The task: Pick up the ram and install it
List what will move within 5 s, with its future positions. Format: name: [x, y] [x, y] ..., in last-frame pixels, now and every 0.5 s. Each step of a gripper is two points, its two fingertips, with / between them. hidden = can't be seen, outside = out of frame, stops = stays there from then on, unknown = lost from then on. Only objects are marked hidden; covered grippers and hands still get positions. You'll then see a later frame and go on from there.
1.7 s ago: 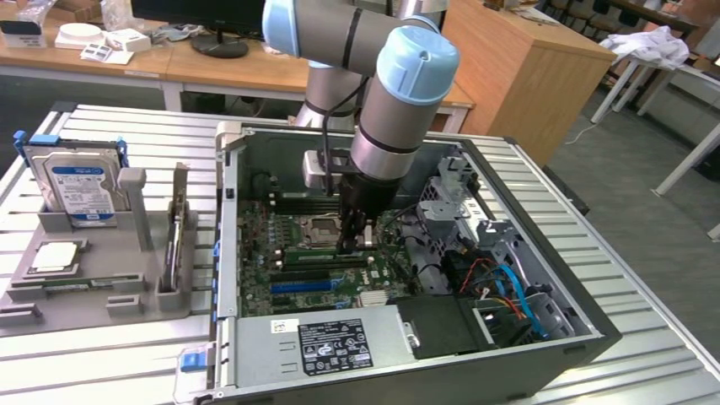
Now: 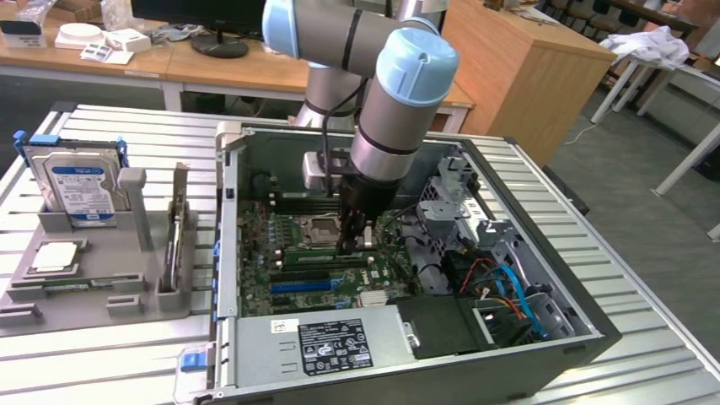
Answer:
gripper: [342, 252]/[342, 253] [342, 253]/[342, 253] [342, 253]/[342, 253] [342, 252]/[342, 254] [341, 247]/[343, 259] [341, 247]/[343, 259] [341, 247]/[343, 259] [341, 246]/[344, 257] [342, 243]/[345, 254] [343, 240]/[346, 251] [344, 237]/[346, 248]

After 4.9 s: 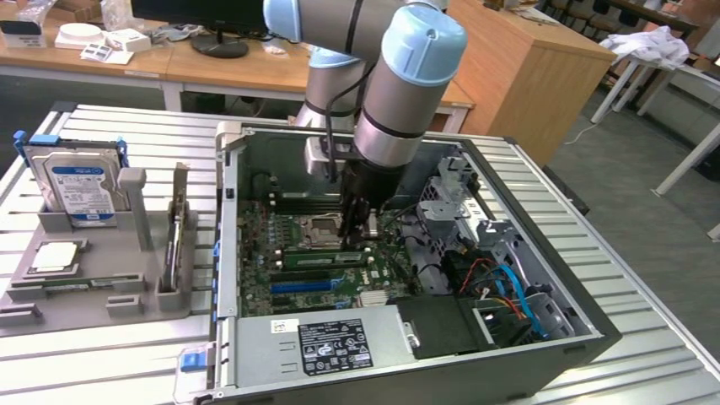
gripper: [344, 237]/[346, 249] [344, 235]/[347, 246] [345, 233]/[348, 244] [345, 231]/[348, 243] [346, 228]/[349, 239] [348, 224]/[350, 235] [348, 222]/[351, 233] [349, 218]/[352, 229] [351, 214]/[354, 225] [352, 210]/[355, 221] [353, 207]/[356, 218]

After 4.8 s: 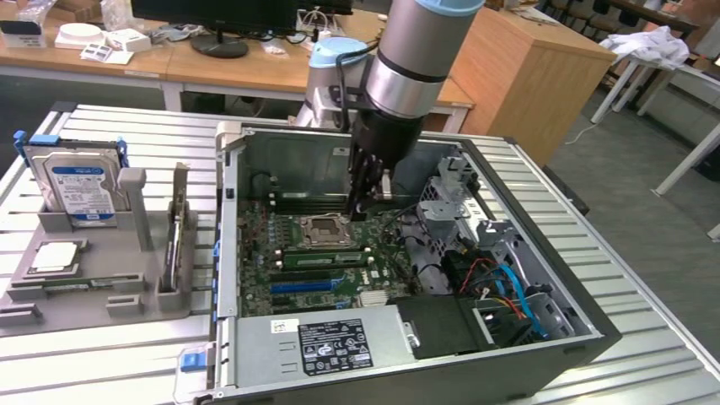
gripper: [352, 208]/[355, 219] [353, 204]/[356, 215] [355, 198]/[358, 210] [356, 193]/[360, 205] [357, 190]/[361, 201] [358, 187]/[361, 198] [358, 187]/[361, 198] [358, 187]/[361, 198] [359, 191]/[360, 195] stops

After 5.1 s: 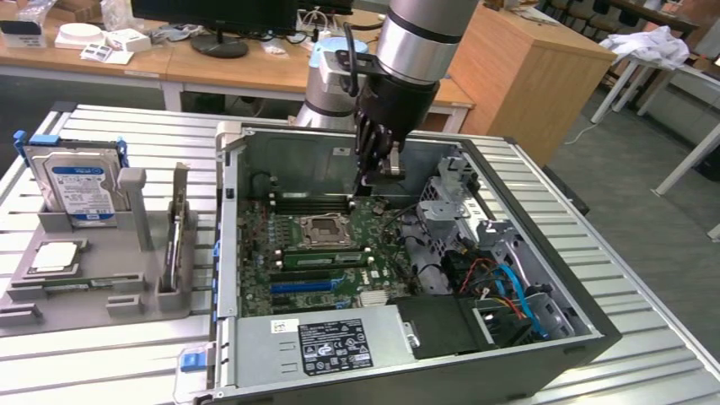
gripper: [360, 193]/[360, 193] [361, 193]/[361, 193] [366, 193]/[366, 193] [370, 193]/[371, 193] [374, 193]/[374, 193] [378, 193]/[378, 193] [381, 193]/[381, 193] stops

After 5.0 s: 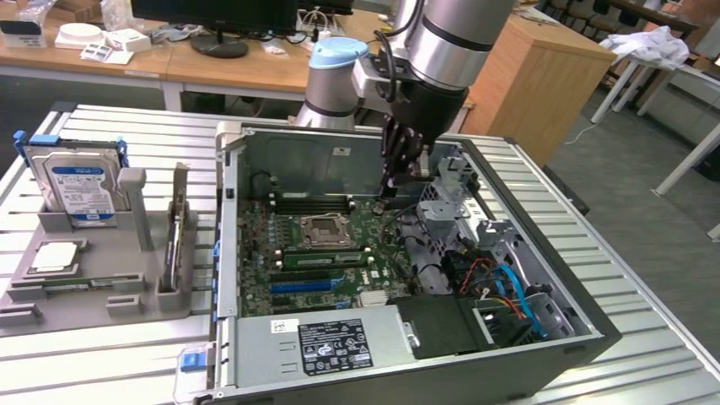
gripper: [386, 194]/[386, 194] [394, 194]/[394, 194] [397, 194]/[397, 194] [397, 194]/[397, 195] [397, 195]/[397, 196] [396, 198]/[396, 198] [395, 200]/[395, 201] [394, 203]/[394, 203] stops

